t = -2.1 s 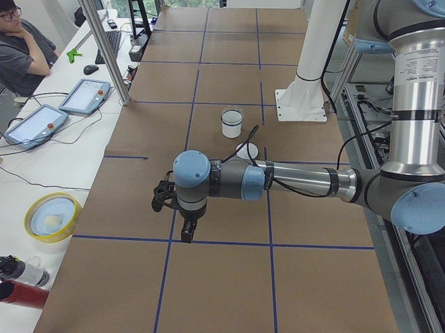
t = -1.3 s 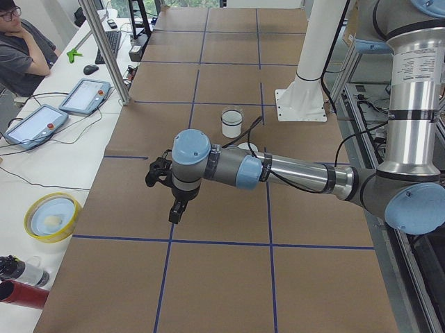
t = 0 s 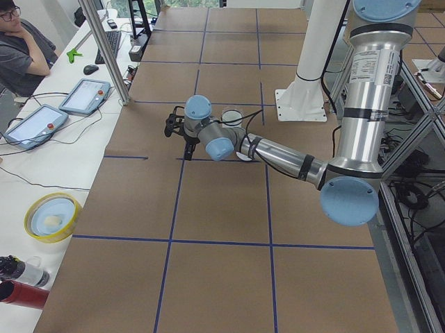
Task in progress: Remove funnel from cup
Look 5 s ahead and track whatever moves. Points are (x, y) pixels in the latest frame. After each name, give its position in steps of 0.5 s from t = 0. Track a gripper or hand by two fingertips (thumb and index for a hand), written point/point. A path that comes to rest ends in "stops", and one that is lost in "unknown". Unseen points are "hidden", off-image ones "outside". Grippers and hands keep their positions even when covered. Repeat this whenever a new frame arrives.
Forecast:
clear glass funnel: (232, 114) (232, 114) (232, 114) (232, 114) (224, 108) (217, 101) (209, 94) (186, 105) (164, 118) (164, 128) (164, 137)
robot's left gripper: (189, 158)/(194, 140) (211, 119)/(211, 103) (227, 112)/(225, 99) (231, 114)/(229, 103) (231, 110)/(231, 109) (230, 100)/(230, 99) (209, 85)/(208, 85) (177, 91)/(177, 90) (156, 109)/(156, 109) (156, 123)/(156, 123) (159, 128)/(159, 128)

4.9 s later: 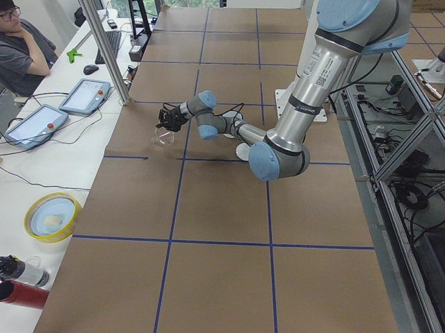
seated person's hand: (13, 31)/(6, 34) (13, 31)/(6, 34) (13, 31)/(6, 34) (13, 31)/(6, 34) (13, 31)/(6, 34) (13, 31)/(6, 34) (13, 31)/(6, 34) (13, 31)/(6, 34) (14, 30)/(8, 33) (17, 29)/(12, 32) (20, 27)/(16, 30)
robot's left gripper: (159, 128)/(158, 127) (161, 131)/(159, 128) (164, 128)/(157, 117) (182, 125)/(176, 108) (206, 130)/(203, 112) (234, 136)/(233, 120) (248, 147)/(246, 133) (249, 153)/(247, 141) stops

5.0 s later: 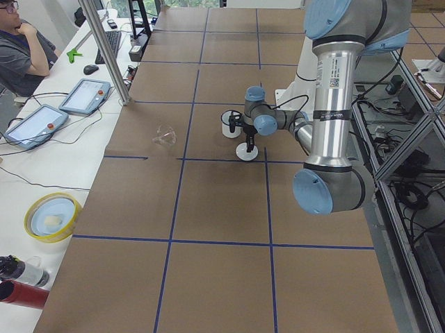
white round lid: (247, 151) (246, 150) (245, 146) (243, 133) (238, 126) (233, 119) stops
seated person's hand: (20, 27)/(17, 30) (20, 26)/(17, 24) (20, 25)/(18, 20) (21, 24)/(19, 19) (19, 25)/(17, 19) (17, 25)/(15, 19) (15, 25)/(14, 20) (15, 26)/(14, 20) (15, 26)/(13, 22) stops
robot's left gripper: (249, 152)/(248, 143) (249, 150)/(248, 145) (247, 147)/(247, 142) (245, 134)/(245, 128) (238, 115)/(238, 110) (232, 111)/(231, 107) (231, 113)/(231, 109) (232, 114)/(231, 110) stops

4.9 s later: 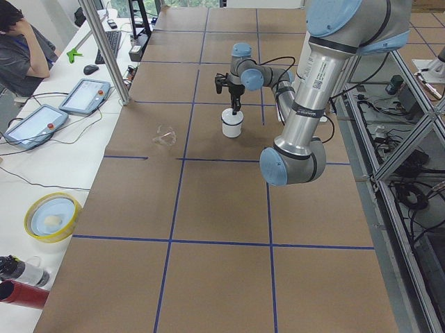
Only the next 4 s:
robot's left gripper: (235, 115)/(234, 110) (235, 115)/(234, 111) (235, 117)/(233, 107) (223, 117)/(224, 104) (189, 153)/(198, 137) (190, 243)/(199, 219) (198, 258)/(206, 232) (197, 257)/(205, 231) (197, 254)/(205, 229)

